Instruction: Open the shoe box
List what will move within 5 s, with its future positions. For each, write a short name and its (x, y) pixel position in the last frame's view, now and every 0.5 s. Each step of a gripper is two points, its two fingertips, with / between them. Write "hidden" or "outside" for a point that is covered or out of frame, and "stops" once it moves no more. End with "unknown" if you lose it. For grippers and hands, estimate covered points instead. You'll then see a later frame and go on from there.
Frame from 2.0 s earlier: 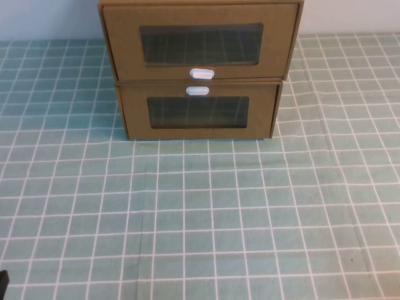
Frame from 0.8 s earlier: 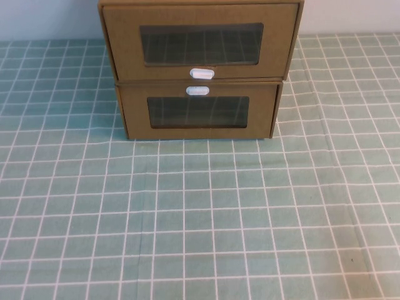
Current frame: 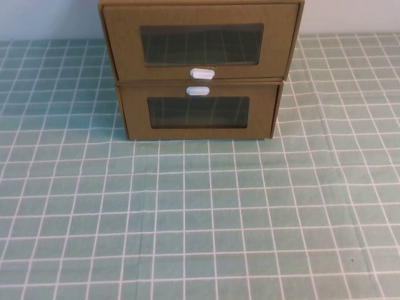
brown cardboard shoe box drawer with window and white handle: (201, 41) (201, 41) (201, 41) (201, 41) (202, 43) (204, 46) (205, 49) (206, 51) stops
right gripper: outside outside outside outside (275, 66)/(262, 94) (261, 67)/(250, 95) (237, 69)/(229, 97) (221, 70)/(215, 99) (211, 75)/(207, 96) (206, 77)/(204, 90) (205, 82)/(204, 90)

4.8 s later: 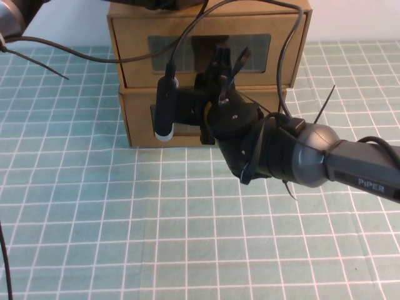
brown cardboard shoe box drawer with window and white handle: (209, 50) (209, 54) (208, 75) (208, 90) (206, 94) (209, 93) stops
left gripper: (175, 3)/(173, 8) (171, 4)/(169, 9) (169, 0)/(165, 2) (169, 0)/(165, 2) (168, 0)/(164, 2) outside outside (46, 130)/(51, 147) (30, 156)/(42, 171) (28, 154)/(41, 169) outside
right gripper: (206, 79)/(204, 88) (204, 86)/(202, 94) (201, 128)/(200, 136) (200, 164)/(199, 173) (194, 169)/(190, 191) (269, 127)/(264, 145) (329, 94)/(323, 108) outside outside outside outside

